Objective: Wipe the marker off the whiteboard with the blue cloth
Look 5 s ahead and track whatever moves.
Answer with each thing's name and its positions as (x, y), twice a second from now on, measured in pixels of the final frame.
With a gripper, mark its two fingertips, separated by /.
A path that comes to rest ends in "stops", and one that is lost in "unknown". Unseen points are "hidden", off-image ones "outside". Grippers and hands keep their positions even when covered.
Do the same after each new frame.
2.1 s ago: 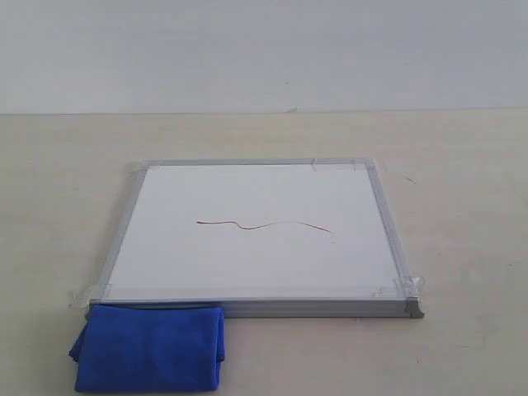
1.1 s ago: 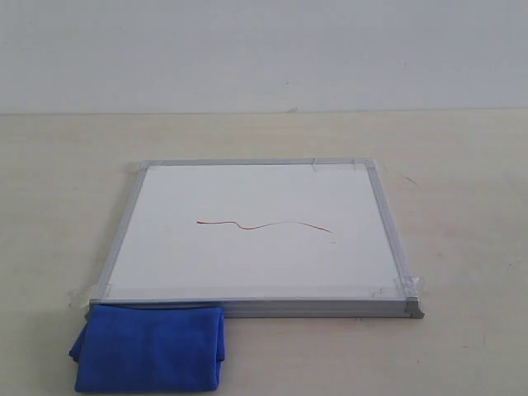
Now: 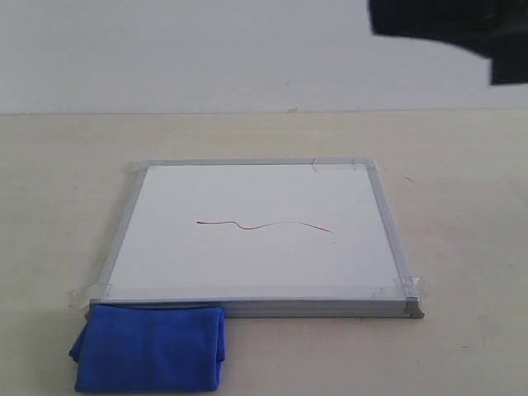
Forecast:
blue cloth: (148, 348) (148, 348) (148, 348) (148, 348) (148, 348) (148, 284) (148, 204) (255, 157) (291, 164) (309, 191) (276, 234)
robot's right gripper: (360, 3)/outside (164, 235)/(181, 202) (141, 319)/(166, 261) (112, 380)/(149, 294) outside/(158, 312) outside/(162, 324) (122, 275)/(128, 263) (289, 147)/(296, 142) (277, 154)/(284, 150) (307, 193)/(314, 188) (301, 228)/(308, 224)

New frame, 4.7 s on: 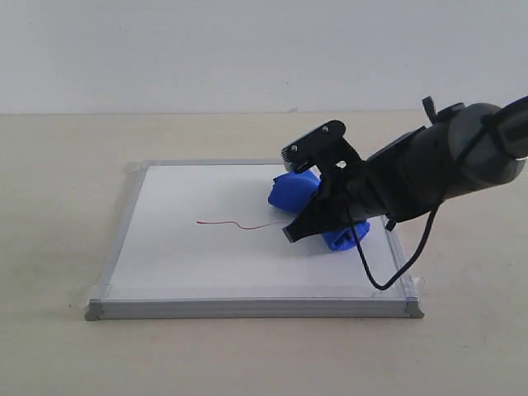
blue cloth: (319, 211) (247, 249) (280, 230) (313, 211) (312, 214) (295, 226) (317, 220) (280, 227) (259, 221) (262, 180) (250, 188)
robot's right gripper: (315, 211)/(322, 206) (247, 255)/(253, 251) (313, 207)/(320, 202) (274, 232)/(280, 227) (332, 213)/(338, 207) (282, 232)/(289, 227) (335, 221)/(341, 216) (250, 250)/(256, 245) (269, 232)/(275, 228) (262, 155)/(269, 151) (262, 197)/(268, 193)

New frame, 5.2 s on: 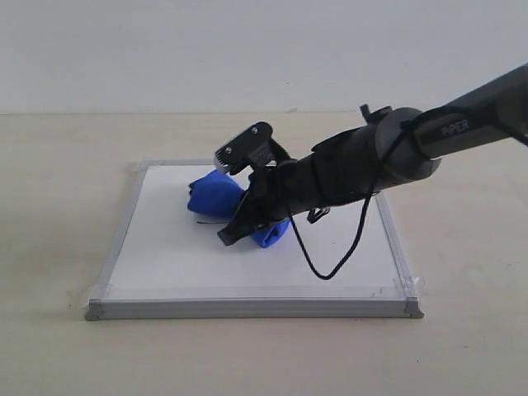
blue cloth: (238, 209) (205, 230) (224, 215) (229, 212) (225, 216) (227, 218) (250, 204) (273, 191) (277, 196) (237, 217) (271, 198)
robot's right gripper: (237, 214)/(243, 209) (214, 236)/(220, 230) (269, 205)/(275, 200) (206, 237)/(212, 231) (269, 209)/(274, 204) (219, 223)/(226, 217) (213, 208)/(220, 205) (252, 204)/(259, 199) (272, 208)/(279, 204) (229, 233)/(236, 228) (263, 210)/(270, 206)

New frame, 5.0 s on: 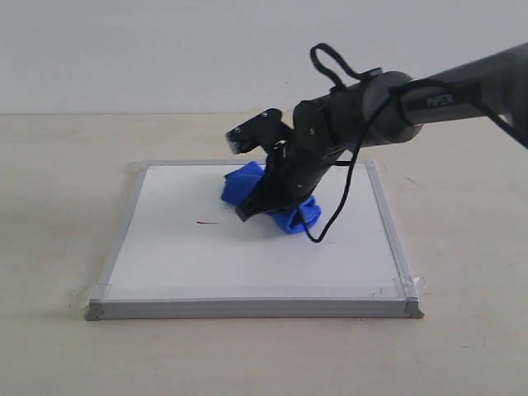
blue cloth: (271, 198) (212, 223) (219, 208) (222, 200) (192, 214) (191, 216) (230, 203) (194, 219) (209, 208) (272, 201) (407, 202)
robot's right gripper: (263, 210)/(270, 206) (206, 238)/(213, 232) (236, 207)/(242, 204) (172, 235)/(178, 230) (239, 200)/(245, 195) (162, 243)/(169, 238) (234, 214)/(240, 209) (252, 202)/(258, 196) (187, 232)/(193, 227) (256, 195)/(263, 191) (396, 207)/(405, 205)

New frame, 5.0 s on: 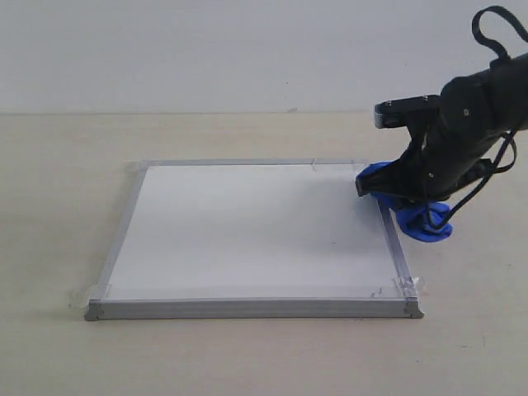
blue cloth: (407, 202) (413, 207) (417, 212) stops
robot's right gripper: (391, 204)/(400, 203) (419, 212)/(429, 211) (405, 208)/(414, 208) (407, 215)/(416, 215) (382, 208)/(429, 207) (413, 181)/(415, 181) (412, 210)/(413, 210) (428, 161)/(429, 161) (375, 184)/(376, 184) (375, 208)/(376, 208) (384, 215)/(385, 216)

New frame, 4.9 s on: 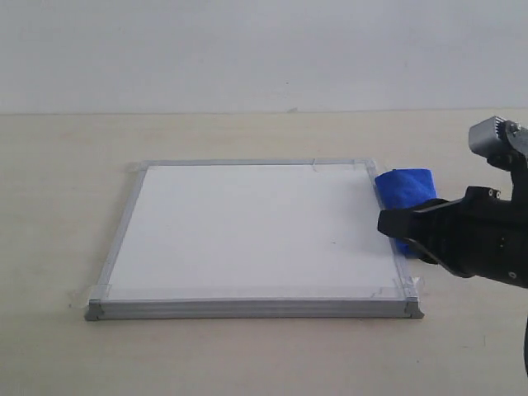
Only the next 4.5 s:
robot's right gripper: (380, 214)/(381, 214) (457, 185)/(458, 185) outside outside outside outside outside stops

